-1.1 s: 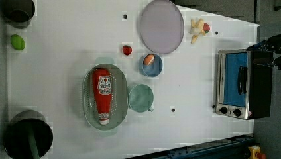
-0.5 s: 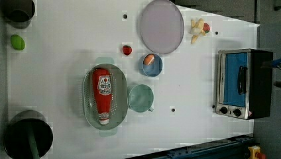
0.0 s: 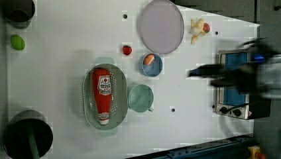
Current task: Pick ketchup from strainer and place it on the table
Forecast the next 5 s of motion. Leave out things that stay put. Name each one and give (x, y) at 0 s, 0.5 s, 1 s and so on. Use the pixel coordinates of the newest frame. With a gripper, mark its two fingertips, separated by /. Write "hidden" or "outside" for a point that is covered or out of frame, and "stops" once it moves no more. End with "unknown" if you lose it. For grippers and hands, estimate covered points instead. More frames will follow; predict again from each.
red ketchup bottle: (102, 94) (102, 94) (102, 94) (102, 94) (104, 93) (108, 92) (125, 87) (155, 72) (188, 50) (220, 53) (212, 66)
black robot gripper: (188, 74)/(210, 83) (135, 101)/(157, 105) (108, 104)/(127, 107) (97, 98)/(115, 99) (98, 97)/(113, 98) (103, 96)/(116, 96) (118, 92)/(132, 94) (146, 77)/(160, 80) (180, 52)/(194, 55) (212, 53)/(225, 56) (205, 66)/(217, 69)

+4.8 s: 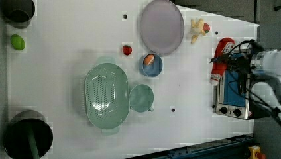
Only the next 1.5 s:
red ketchup bottle: (222, 60) (199, 75) (185, 82) (180, 85)
black robot gripper: (214, 60)/(227, 63) (192, 75)/(204, 77) (185, 77)/(199, 82) (202, 64)/(216, 75)

